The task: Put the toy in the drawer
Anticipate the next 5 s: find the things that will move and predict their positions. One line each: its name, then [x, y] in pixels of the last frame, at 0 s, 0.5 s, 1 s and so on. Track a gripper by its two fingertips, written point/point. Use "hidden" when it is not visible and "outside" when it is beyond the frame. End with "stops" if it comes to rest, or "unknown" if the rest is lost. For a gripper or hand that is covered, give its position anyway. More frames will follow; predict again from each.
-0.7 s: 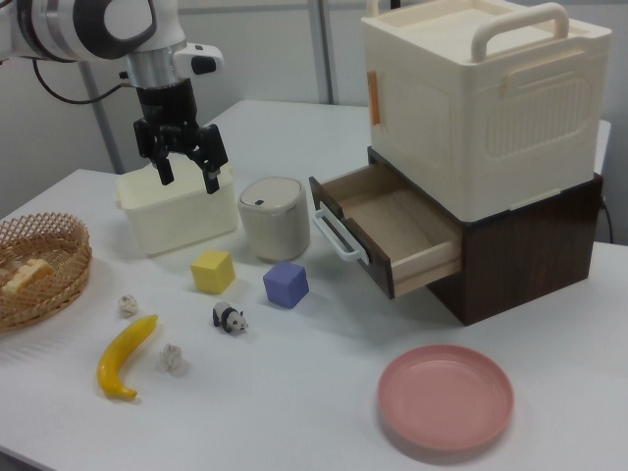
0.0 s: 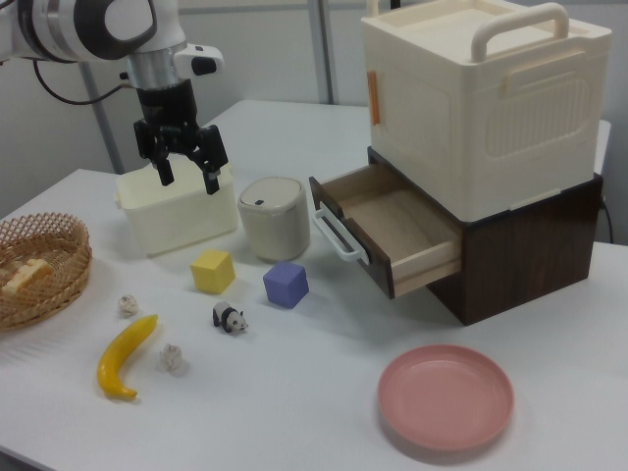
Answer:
toy panda: [230, 318] [230, 318] [230, 318] [230, 318] [230, 318] [230, 318] [231, 318] [232, 317] [242, 303] [276, 250] [311, 196]
gripper: [213, 192]/[172, 184] [212, 192]/[171, 185] [212, 192]/[171, 185] [213, 193]/[171, 186] [219, 202]/[174, 198] [240, 239]/[192, 242] [250, 283]/[205, 295] [248, 307]/[212, 320] [242, 300]/[224, 307] [265, 230]/[247, 239] [305, 162]/[289, 175]

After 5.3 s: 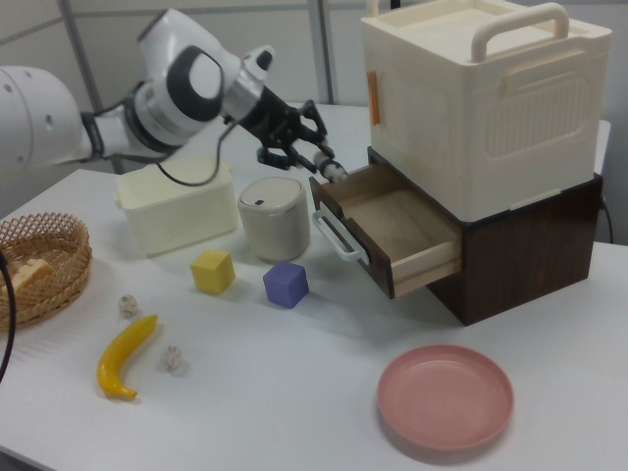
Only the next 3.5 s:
toy panda: [330, 167] [362, 197] [375, 209] stops
gripper: [332, 155]/[316, 169] [359, 160]/[335, 184] [358, 147]/[325, 179] [308, 161]/[270, 182] [240, 192]/[197, 196] [214, 189]/[173, 186] [217, 191]/[178, 184] [221, 186]/[182, 180]

